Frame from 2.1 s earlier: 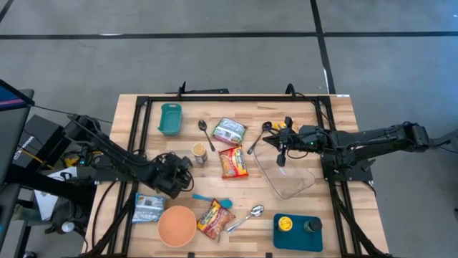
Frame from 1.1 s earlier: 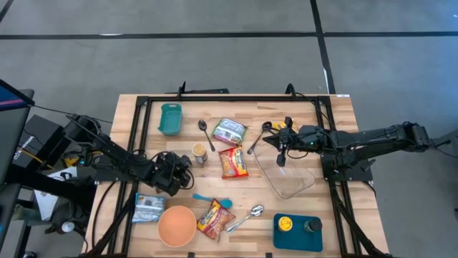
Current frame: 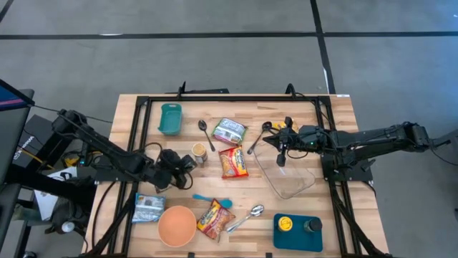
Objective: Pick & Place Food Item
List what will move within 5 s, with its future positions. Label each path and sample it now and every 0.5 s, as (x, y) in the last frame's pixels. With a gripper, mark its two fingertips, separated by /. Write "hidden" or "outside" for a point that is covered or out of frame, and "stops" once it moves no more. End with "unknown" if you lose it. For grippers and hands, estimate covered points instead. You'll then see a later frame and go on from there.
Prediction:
dark green spice container: (188, 164) (197, 158) (205, 152) (222, 156) (235, 159) stops
robot's left gripper: (189, 163)/(192, 168) (199, 158)/(201, 164) (206, 148)/(207, 155) (225, 153)/(226, 160) (241, 157)/(241, 163) (242, 160)/(242, 166) stops
robot's right gripper: (263, 139)/(263, 139) (263, 139)/(263, 139) (263, 139)/(263, 139) (262, 144)/(262, 144) (262, 150)/(262, 150) (260, 150)/(260, 150) (254, 157)/(254, 152) (252, 161)/(252, 149) (247, 163)/(246, 151) (241, 163)/(241, 151) (234, 167)/(233, 155)

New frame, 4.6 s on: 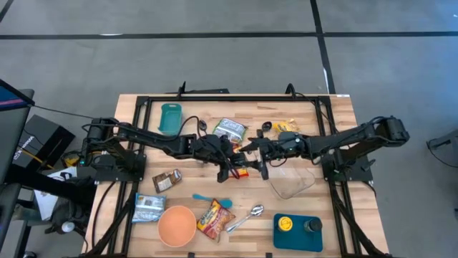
dark green spice container: (238, 161) (237, 161) (237, 161) (237, 161) (237, 161) (237, 161) (237, 161) (237, 161) (241, 161) (252, 167) (268, 184)
robot's left gripper: (241, 160)/(242, 166) (240, 161)/(241, 167) (240, 161)/(241, 167) (241, 161)/(241, 167) (241, 160)/(241, 166) (241, 160)/(241, 166) (241, 160)/(241, 167) (241, 159)/(241, 168) (236, 158)/(237, 170) (236, 157)/(236, 167) (241, 146)/(242, 156)
robot's right gripper: (239, 164)/(238, 152) (234, 167)/(234, 155) (236, 166)/(236, 154) (236, 164)/(236, 156) (237, 165)/(236, 157) (236, 165)/(236, 156) (236, 163)/(236, 157) (236, 163)/(236, 158) (238, 163)/(238, 157) (250, 166)/(250, 160) (269, 187)/(267, 181)

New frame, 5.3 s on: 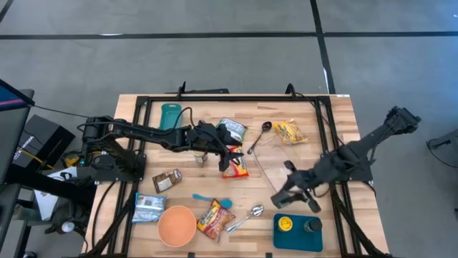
dark green spice container: (281, 199) (294, 211) (296, 226) (297, 234) (295, 239) (297, 242) (297, 240) (294, 238) (291, 237) (288, 236) (285, 235)
robot's right gripper: (282, 203)/(279, 197) (295, 215)/(292, 208) (297, 229)/(294, 222) (297, 239)/(295, 232) (295, 244)/(293, 237) (299, 248)/(297, 241) (298, 245)/(296, 238) (293, 245)/(292, 238) (289, 241)/(288, 234) (288, 240)/(287, 233) (285, 239)/(285, 233)

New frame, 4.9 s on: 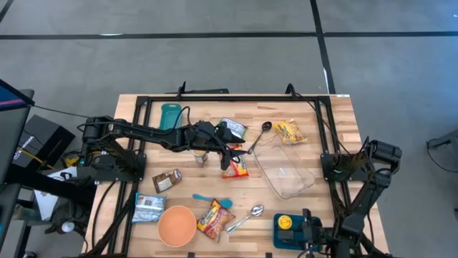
robot's right gripper: (285, 239)/(285, 233) (285, 239)/(285, 233) (283, 239)/(283, 232) (283, 240)/(283, 231) (283, 241)/(283, 232) (284, 241)/(284, 232) (284, 243)/(284, 230) (288, 246)/(287, 230) (297, 248)/(294, 232) (296, 235)/(294, 218) (285, 216)/(285, 200)

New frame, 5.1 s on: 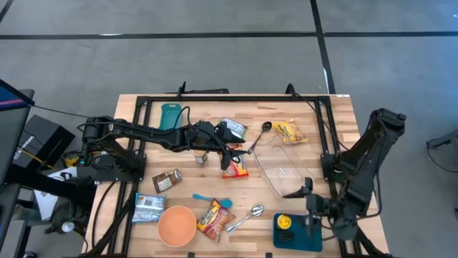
robot's left gripper: (245, 143)/(247, 152) (245, 143)/(247, 152) (245, 143)/(247, 152) (247, 141)/(248, 151) (249, 138)/(250, 148) (236, 131)/(239, 141) (208, 141)/(212, 149) (194, 146)/(197, 152) (188, 158)/(191, 164) (187, 161)/(191, 167) (187, 152)/(195, 163)
robot's right gripper: (282, 213)/(283, 197) (268, 193)/(270, 178) (269, 167)/(271, 158) (280, 147)/(282, 142) (286, 127)/(287, 125) (288, 117)/(288, 117) (285, 123)/(285, 123) stops

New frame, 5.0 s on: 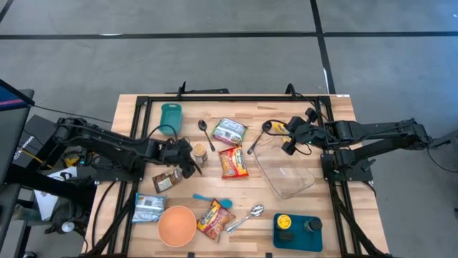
robot's left gripper: (187, 152)/(195, 163) (191, 150)/(198, 164) (191, 149)/(199, 163) (194, 146)/(202, 158) (194, 145)/(202, 158) (194, 144)/(203, 157) (194, 144)/(203, 157) (194, 145)/(203, 158) (197, 146)/(206, 159) stops

